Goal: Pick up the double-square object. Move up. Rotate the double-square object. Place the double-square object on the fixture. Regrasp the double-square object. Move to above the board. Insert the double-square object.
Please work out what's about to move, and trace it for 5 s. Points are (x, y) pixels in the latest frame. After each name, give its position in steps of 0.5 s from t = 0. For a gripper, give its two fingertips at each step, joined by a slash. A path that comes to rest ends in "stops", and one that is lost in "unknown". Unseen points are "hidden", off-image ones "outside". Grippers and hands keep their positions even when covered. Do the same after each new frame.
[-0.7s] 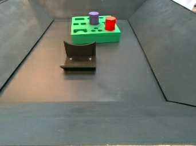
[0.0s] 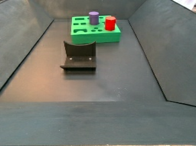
red double-square object: hidden hidden hidden hidden hidden hidden hidden (86, 0) (85, 2) (83, 4) (80, 6)
gripper: outside outside outside outside outside outside outside outside outside outside outside/(84, 2)

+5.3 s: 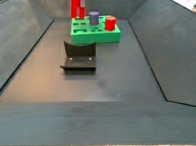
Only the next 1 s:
red double-square object: (77, 7) (77, 12) (80, 14)
gripper: (81, 3)/(82, 6) (82, 10)/(82, 13) (86, 13)/(86, 16)

